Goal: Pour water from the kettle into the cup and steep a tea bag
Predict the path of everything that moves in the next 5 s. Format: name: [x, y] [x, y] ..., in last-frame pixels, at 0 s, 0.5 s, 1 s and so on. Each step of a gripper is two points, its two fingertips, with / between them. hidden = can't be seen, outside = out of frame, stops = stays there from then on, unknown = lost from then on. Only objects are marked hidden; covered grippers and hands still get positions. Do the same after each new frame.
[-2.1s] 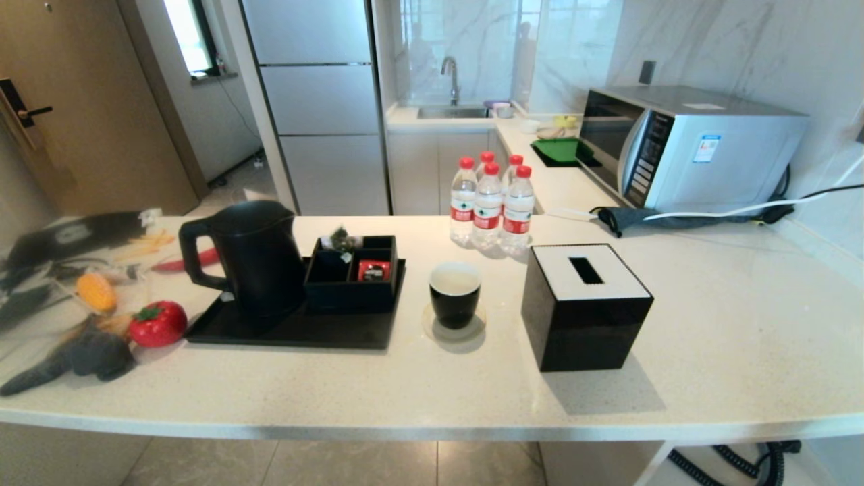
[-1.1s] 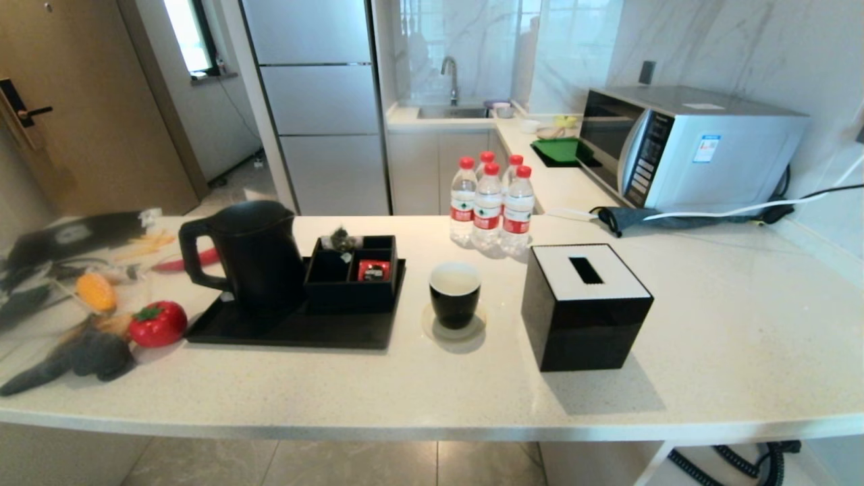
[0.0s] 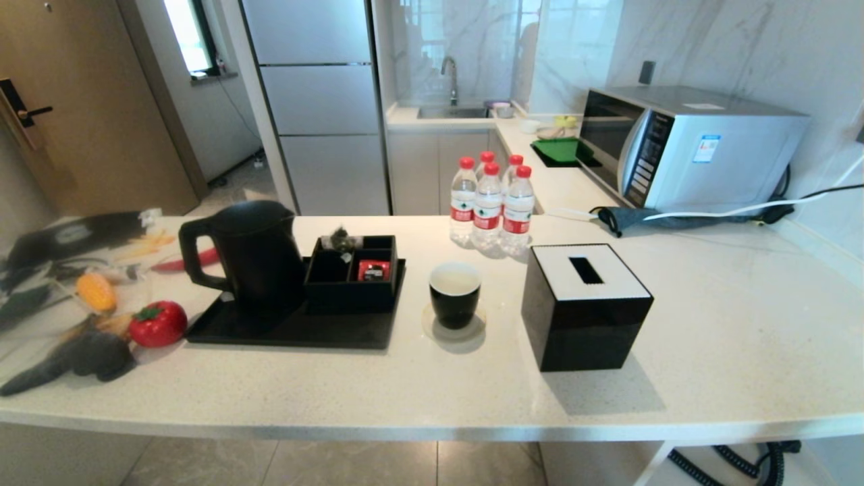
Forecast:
robot's left gripper: outside outside outside outside [37, 296]/[39, 295] [46, 286]/[74, 281] [89, 287]/[150, 282] [109, 268]/[174, 263] [126, 263]/[190, 258] [142, 257]/[204, 253] [155, 252]/[214, 249]

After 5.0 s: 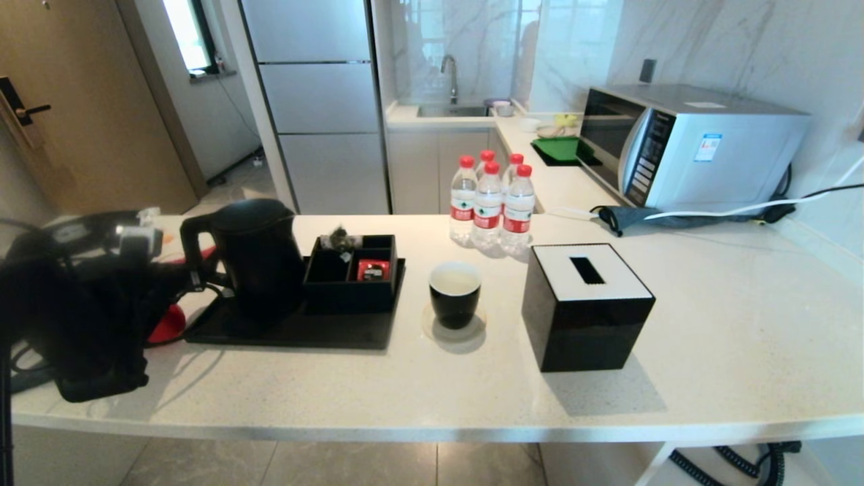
robot's left gripper: [155, 252]/[214, 249] [161, 245]/[219, 242] [162, 236]/[219, 233] [166, 232]/[223, 229] [173, 229]/[228, 227] [175, 228]/[230, 226] [175, 228]/[230, 226] [187, 224]/[226, 223] [200, 224]/[212, 224] [202, 223]/[214, 222] [194, 216]/[207, 215]

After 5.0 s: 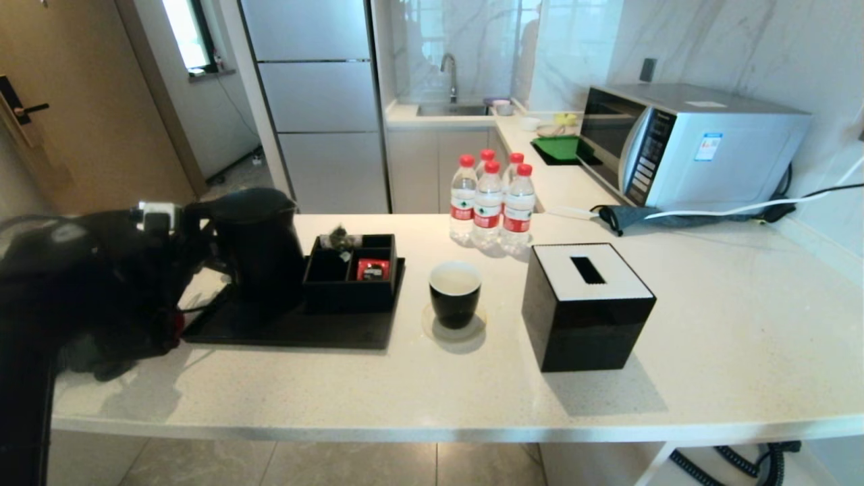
black electric kettle: [254, 246] [246, 245] [245, 241] [249, 235] [253, 230] [268, 243] [288, 263] [295, 277] [293, 286] [307, 281] [323, 278]
robot's left gripper: [194, 216]/[207, 215] [182, 211]/[195, 210] [166, 208]/[181, 207] [162, 200]/[178, 200] [175, 186]/[192, 186] [217, 193]/[234, 193] [224, 213]/[241, 214] [224, 230]/[241, 231] [216, 233]/[234, 235] [232, 231]/[250, 234] [248, 226]/[266, 229]

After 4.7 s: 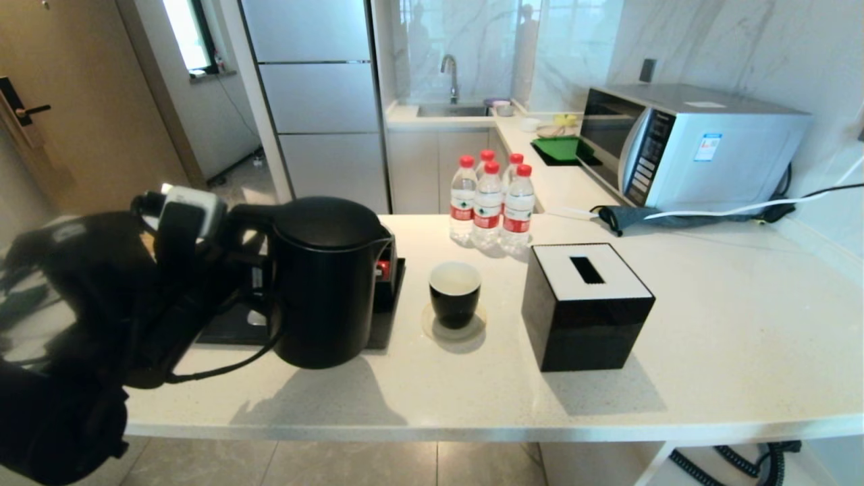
black electric kettle: [316, 277] [329, 278] [342, 280] [351, 279] [352, 276] [354, 279] [354, 275] [360, 276] [370, 282] [372, 289] [370, 293]
robot's left gripper: [239, 227]/[258, 229] [251, 224]/[269, 227] [269, 231]/[287, 234] [277, 224]/[294, 228] [277, 220]/[295, 225] [280, 221]/[297, 226] [281, 216]/[298, 222] [285, 217]/[302, 223] [294, 222]/[311, 228] [296, 231]/[313, 237] [299, 229]/[315, 236]

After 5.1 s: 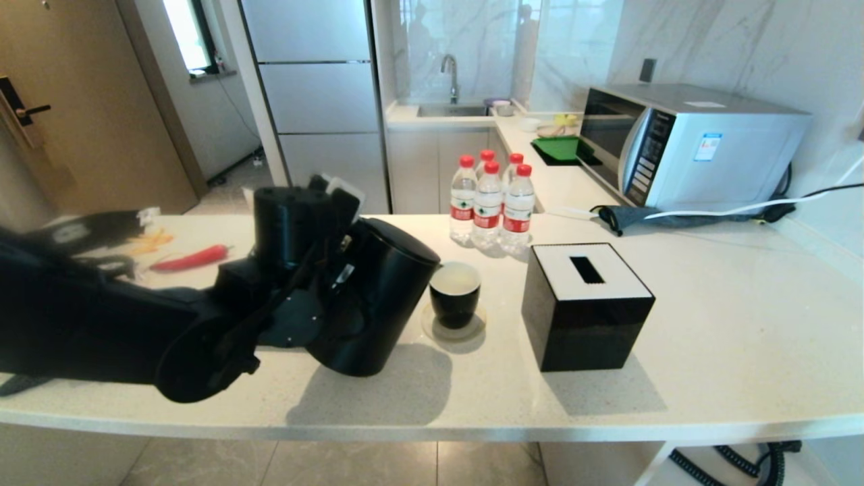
robot's left gripper: [299, 229]/[315, 237] [300, 222]/[315, 230] [302, 216]/[317, 223] [308, 214]/[323, 222] [309, 215]/[323, 223] [309, 214]/[323, 223] [309, 213]/[323, 222] [310, 212]/[324, 221] stops

